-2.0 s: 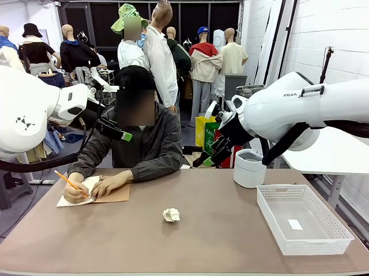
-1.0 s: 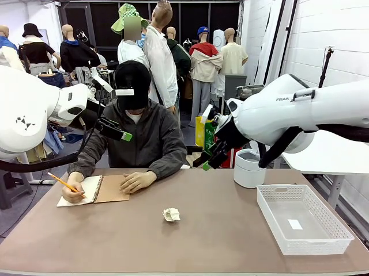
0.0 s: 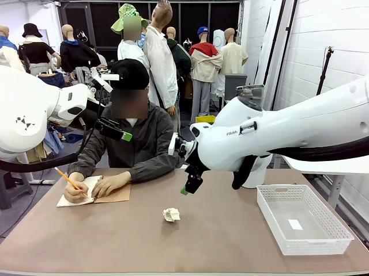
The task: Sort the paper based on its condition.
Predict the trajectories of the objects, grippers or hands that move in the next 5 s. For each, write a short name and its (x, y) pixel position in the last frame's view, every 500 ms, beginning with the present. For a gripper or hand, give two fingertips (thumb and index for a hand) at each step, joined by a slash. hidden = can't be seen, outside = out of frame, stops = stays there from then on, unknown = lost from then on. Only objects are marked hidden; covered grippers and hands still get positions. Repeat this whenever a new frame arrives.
crumpled paper ball: (171, 215) (171, 215) (171, 215) (171, 215) (171, 215) (171, 215) (171, 215) (171, 214) (170, 213) (170, 206) (182, 192)
robot's right gripper: (187, 173)/(183, 192) (184, 177)/(181, 197) (183, 182)/(180, 201) (175, 194)/(174, 212) (175, 202)/(174, 220) (173, 204)/(173, 221) (174, 205)/(174, 222) (171, 207)/(170, 221) (171, 212)/(170, 220) (170, 213)/(170, 217) (179, 195)/(178, 199)

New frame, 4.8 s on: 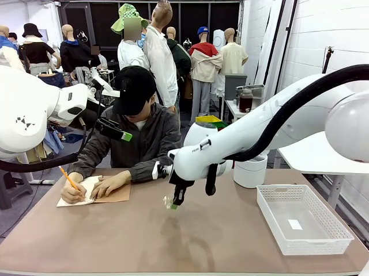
crumpled paper ball: (171, 202) (199, 177) (220, 171) (220, 170) (234, 161) (245, 153) (249, 151) (250, 152) (251, 153) hidden hidden
hand on the left: (81, 194)/(85, 197) (78, 193)/(81, 196) (80, 194)/(82, 197) (80, 194)/(82, 197) (78, 194)/(81, 197) (78, 194)/(81, 197) (77, 194)/(80, 197) (76, 194)/(79, 197) stops
robot's right gripper: (172, 207)/(172, 211) (199, 181)/(198, 185) (224, 174)/(222, 177) (223, 174)/(222, 177) (236, 164)/(234, 168) (250, 153)/(248, 156) (250, 151)/(247, 154) (253, 153)/(250, 156) (253, 151)/(250, 155) (254, 147)/(246, 158) (252, 144)/(242, 157)

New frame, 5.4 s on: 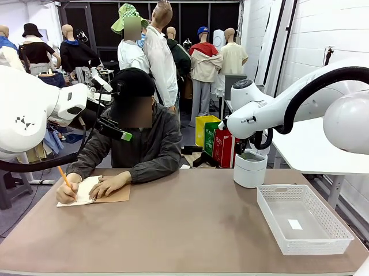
orange pencil: (67, 183) (65, 184) (65, 184) (63, 184) (63, 184) (61, 185) (62, 185) (61, 185) (60, 185) (49, 185) (53, 185)
hand on the left: (73, 194)/(76, 197) (70, 195)/(73, 198) (70, 195)/(73, 198) (68, 195)/(72, 198) (68, 195)/(71, 198) (66, 195)/(70, 198) (66, 195)/(70, 198) (65, 195)/(69, 198) (65, 195)/(68, 198) (53, 194)/(55, 198) (60, 196)/(62, 200)
robot's right gripper: (252, 144)/(242, 157) (252, 144)/(242, 157) (252, 144)/(242, 157) (235, 134)/(225, 146) (225, 132)/(218, 145) (230, 136)/(225, 150) (229, 136)/(223, 148) (222, 133)/(215, 142) (217, 132)/(211, 140) (217, 136)/(212, 145) (217, 136)/(213, 145)

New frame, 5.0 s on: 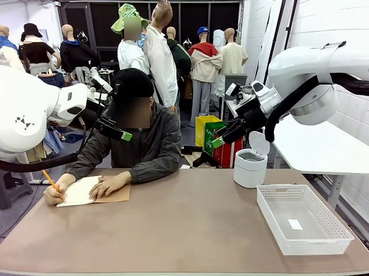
orange pencil: (53, 185) (54, 186) (54, 186) (54, 186) (54, 186) (52, 186) (50, 184) (79, 180) (114, 182) (140, 188) (150, 192)
hand on the left: (60, 196)/(62, 200) (60, 196)/(62, 200) (59, 196)/(62, 200) (59, 196)/(61, 200) (58, 196)/(60, 200) (57, 196)/(59, 200) (51, 192)/(49, 198) (74, 184)/(76, 188) (87, 187)/(82, 194) (88, 191)/(80, 199) (92, 188)/(88, 194)
hand on the right: (99, 178)/(89, 196) (99, 178)/(89, 196) (99, 178)/(89, 196) (99, 178)/(89, 196) (99, 178)/(89, 196) (99, 178)/(89, 196) (99, 178)/(89, 196) (100, 175)/(97, 186) (116, 177)/(117, 183) (137, 184)/(141, 187) (138, 190)/(143, 191)

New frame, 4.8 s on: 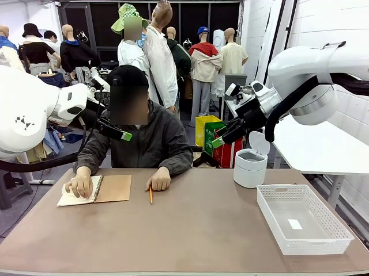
white notebook sheet: (81, 189) (83, 187) (85, 185) (80, 190) (83, 185) (90, 175) (101, 154) (104, 147) (103, 156) (111, 152) (122, 150)
hand on the left: (88, 191)/(84, 197) (97, 184)/(93, 190) (107, 177)/(101, 183) (90, 190)/(87, 200) (94, 185)/(92, 194) (107, 175)/(102, 182) (113, 146)/(113, 153) (101, 141)/(101, 145) (101, 148)/(105, 154) (109, 144)/(114, 148) (105, 145)/(108, 149)
hand on the right: (146, 189)/(153, 189) (125, 190)/(127, 194) (103, 191)/(100, 199) (103, 191)/(100, 199) (103, 191)/(100, 199) (103, 191)/(100, 199) (103, 191)/(100, 199) (105, 189)/(102, 198) (109, 184)/(106, 193) (123, 164)/(119, 170) (139, 155)/(134, 160)

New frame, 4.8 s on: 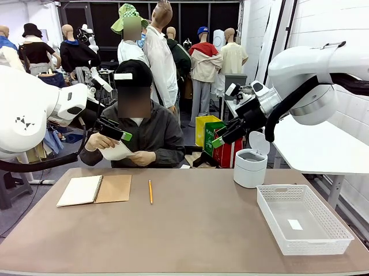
white notebook sheet: (116, 150) (131, 152) (168, 167) (182, 172) (182, 173) (181, 172) (183, 171) stops
hand on the left: (114, 141)/(119, 144) (92, 151)/(92, 156) (95, 173)/(97, 177) (97, 179)/(100, 183) (97, 179)/(100, 183) (99, 181)/(101, 185) (100, 184)/(102, 188) stops
hand on the right: (131, 153)/(127, 157) (150, 159)/(145, 164) (179, 167)/(172, 172) (186, 172)/(182, 178) (185, 173)/(182, 179) (185, 172)/(181, 178) (186, 171)/(183, 177) stops
robot's right gripper: (217, 136)/(213, 145) (217, 136)/(213, 145) (217, 136)/(213, 145) (217, 136)/(213, 145) (223, 149)/(214, 146) (228, 159)/(217, 155) (227, 158)/(217, 151) (226, 170)/(215, 155) (220, 175)/(212, 153) (216, 189)/(210, 166) (216, 190)/(210, 166)

